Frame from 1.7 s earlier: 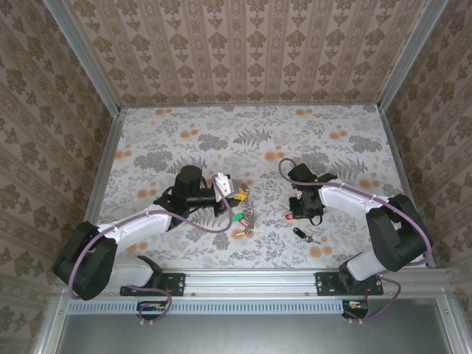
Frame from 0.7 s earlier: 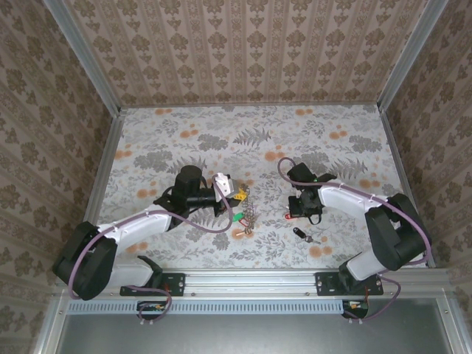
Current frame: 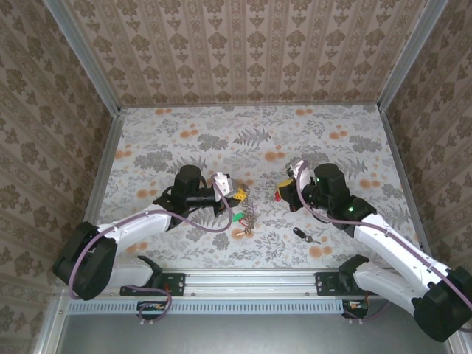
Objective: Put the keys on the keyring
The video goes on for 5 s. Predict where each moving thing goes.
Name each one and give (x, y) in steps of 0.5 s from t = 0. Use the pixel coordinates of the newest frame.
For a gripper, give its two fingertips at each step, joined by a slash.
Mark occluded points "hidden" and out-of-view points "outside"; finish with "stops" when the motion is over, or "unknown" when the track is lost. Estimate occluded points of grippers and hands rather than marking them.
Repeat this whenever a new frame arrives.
key with red tag: (278, 193) (257, 196) (249, 197) (249, 196) (249, 195) (250, 193) (253, 195) stops
robot's right gripper: (277, 187)/(278, 187) (254, 193)/(255, 193) (248, 190)/(248, 189) (248, 190)/(248, 189) (251, 184)/(251, 184) (250, 187)/(252, 186) (253, 189)/(257, 186) (265, 190)/(271, 183) (256, 190)/(258, 184) (253, 192)/(254, 187) (254, 191)/(254, 191)

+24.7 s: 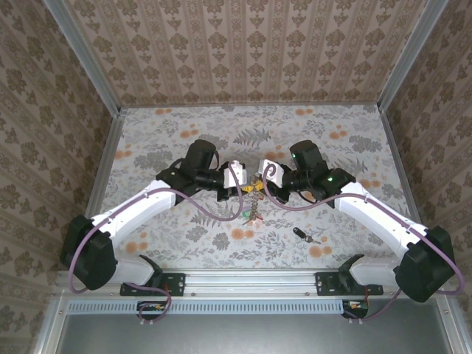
robot's left gripper: (252, 185)/(252, 188) (253, 185)/(253, 186) (253, 184)/(253, 184) (252, 180)/(252, 180) (247, 182)/(248, 187) (250, 177)/(251, 183) (252, 179)/(252, 185) (252, 183)/(252, 183) (251, 177)/(251, 177) stops
robot's right gripper: (256, 187)/(256, 187) (257, 187)/(257, 186) (255, 186)/(256, 184) (254, 180)/(254, 180) (254, 182)/(254, 182) (256, 185)/(256, 184) (256, 185)/(256, 184) (255, 183)/(255, 182) (254, 180)/(255, 176) (254, 177)/(254, 176) (256, 178)/(258, 172)

